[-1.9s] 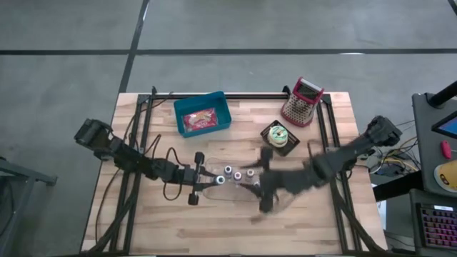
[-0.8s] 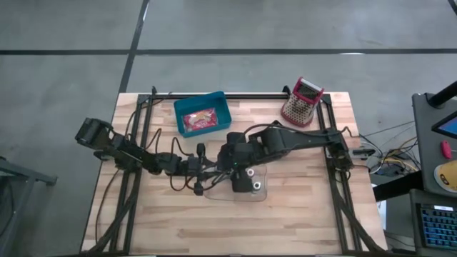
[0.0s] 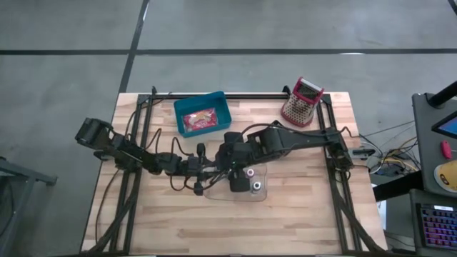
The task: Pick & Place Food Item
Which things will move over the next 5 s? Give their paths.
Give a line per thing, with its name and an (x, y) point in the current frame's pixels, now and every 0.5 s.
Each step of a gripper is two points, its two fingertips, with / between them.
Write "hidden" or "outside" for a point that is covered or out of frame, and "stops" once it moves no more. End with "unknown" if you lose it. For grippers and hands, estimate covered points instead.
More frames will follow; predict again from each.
robot's left gripper: (224, 167)/(223, 172) (224, 167)/(223, 172) (224, 167)/(223, 172) (224, 167)/(223, 172) (224, 167)/(223, 172) (224, 168)/(223, 177) (220, 171)/(218, 185) (213, 172)/(210, 186) stops
robot's right gripper: (225, 172)/(223, 161) (225, 173)/(224, 163) (226, 171)/(225, 165) (226, 171)/(225, 165) (226, 171)/(225, 166) (228, 173)/(227, 167) (231, 175)/(230, 169) (239, 186)/(238, 181) (241, 190)/(240, 185) stops

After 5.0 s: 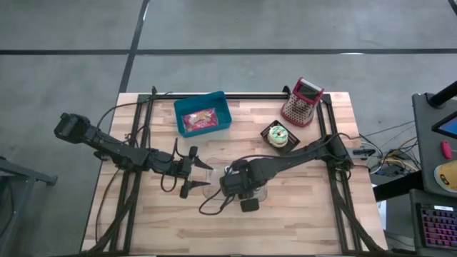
robot's right gripper: (240, 192)/(239, 187) (239, 193)/(238, 188) (240, 193)/(238, 188) (239, 194)/(238, 189) (240, 194)/(238, 189) (240, 196)/(238, 187) (240, 196)/(238, 187) (240, 198)/(238, 187) (241, 199)/(238, 187) (239, 196)/(237, 184) (235, 201)/(232, 187)

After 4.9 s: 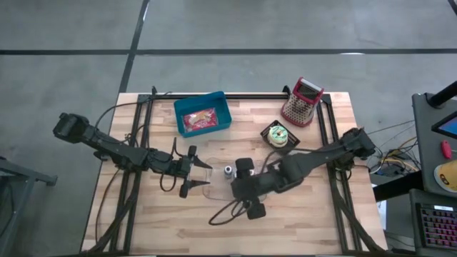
robot's left gripper: (212, 169)/(210, 183) (211, 171)/(208, 185) (207, 178)/(201, 193) (181, 176)/(172, 190) (176, 185)/(165, 200) (174, 191)/(164, 204) (174, 190)/(164, 204) (176, 188)/(166, 201) (180, 177)/(172, 192) (186, 162)/(182, 177) (188, 153)/(185, 167)
robot's right gripper: (235, 199)/(232, 185) (234, 205)/(231, 190) (237, 206)/(233, 191) (267, 209)/(259, 193) (295, 214)/(284, 200) (315, 230)/(302, 220) (326, 221)/(313, 212) (330, 212)/(318, 203) (315, 203)/(306, 191) (302, 191)/(296, 178) (294, 178)/(290, 165)

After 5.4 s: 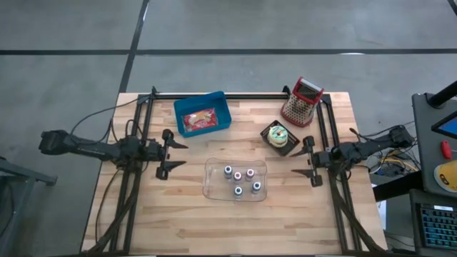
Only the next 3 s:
robot's left gripper: (189, 148)/(187, 163) (188, 138)/(188, 153) (181, 142)/(180, 156) stops

